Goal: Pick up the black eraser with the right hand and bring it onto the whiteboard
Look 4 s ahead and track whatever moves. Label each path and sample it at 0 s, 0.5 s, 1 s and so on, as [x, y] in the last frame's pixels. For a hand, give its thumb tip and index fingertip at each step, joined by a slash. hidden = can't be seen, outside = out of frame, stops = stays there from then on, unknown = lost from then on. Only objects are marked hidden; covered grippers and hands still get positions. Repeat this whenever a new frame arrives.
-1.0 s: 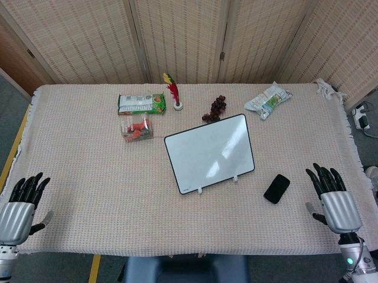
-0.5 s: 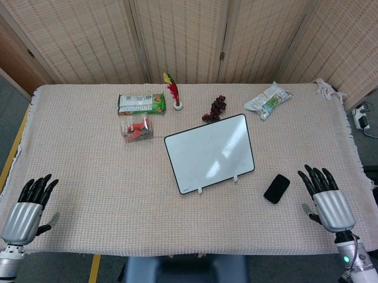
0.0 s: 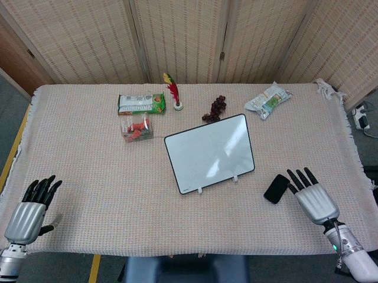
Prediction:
black eraser: [277, 189] [277, 189] [277, 189] [276, 188] [272, 186] [253, 179] [220, 165] [217, 153] [217, 153]
right robot hand: [297, 199]/[288, 185] [285, 193]/[275, 182] [279, 191]/[268, 179] [278, 191]/[267, 178] [274, 189]/[264, 176] [256, 182]/[247, 169] [224, 169]/[215, 157] [221, 157]/[212, 145] [220, 157]/[207, 136]

